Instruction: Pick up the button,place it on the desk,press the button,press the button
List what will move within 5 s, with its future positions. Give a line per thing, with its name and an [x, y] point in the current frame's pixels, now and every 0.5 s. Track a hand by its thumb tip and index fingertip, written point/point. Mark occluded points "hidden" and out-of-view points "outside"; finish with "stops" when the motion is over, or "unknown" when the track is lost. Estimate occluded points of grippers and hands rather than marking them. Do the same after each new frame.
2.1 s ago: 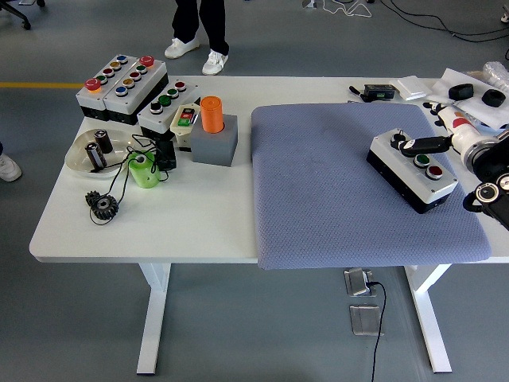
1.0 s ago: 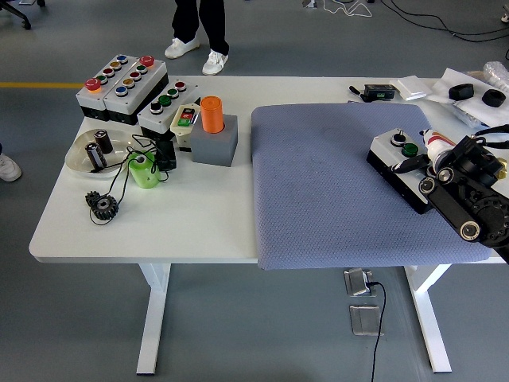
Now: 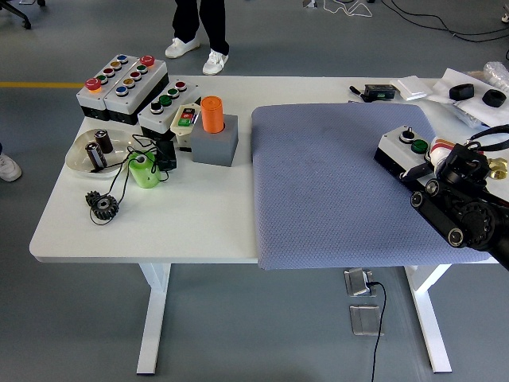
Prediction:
white and black four-button control box: [420, 168] [405, 150] [369, 161] [353, 175] [354, 178] [355, 182] [361, 182] stops
white and black five-fingered robot hand: [397, 178]/[429, 146] [386, 163]/[417, 125] [357, 182]/[366, 135] [345, 199]/[339, 149] [346, 202]/[338, 152] [348, 205]/[339, 157] [360, 203]/[346, 158] [356, 203]/[339, 156] [346, 201]/[327, 150] [338, 189]/[322, 134] [356, 146]/[356, 86]

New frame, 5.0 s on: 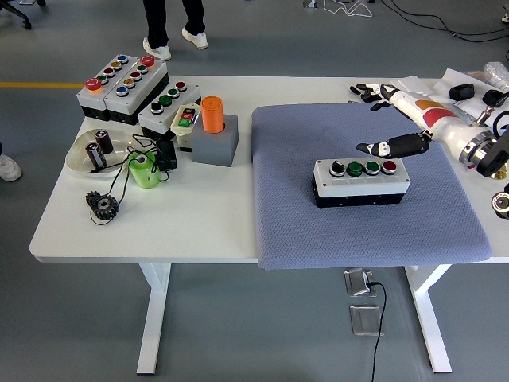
white and black five-fingered robot hand: [356, 146]/[356, 86] [378, 143]/[377, 114] [384, 154]/[380, 136] [388, 162]/[385, 148] [390, 165]/[388, 153] [390, 169]/[388, 160] [389, 172]/[387, 165] [387, 174]/[386, 166] [382, 174]/[381, 165] [370, 170]/[367, 159] [368, 175]/[368, 167]

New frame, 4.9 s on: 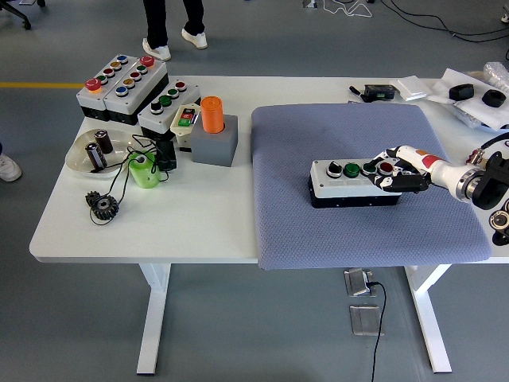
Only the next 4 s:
white and black five-fingered robot hand: [367, 174]/[367, 166] [372, 179]/[373, 169] [388, 116]/[383, 109] [448, 84]/[422, 66] [468, 73]/[439, 52] [471, 68]/[442, 46] [473, 64]/[446, 40] [477, 58]/[451, 35] [475, 60]/[451, 36]

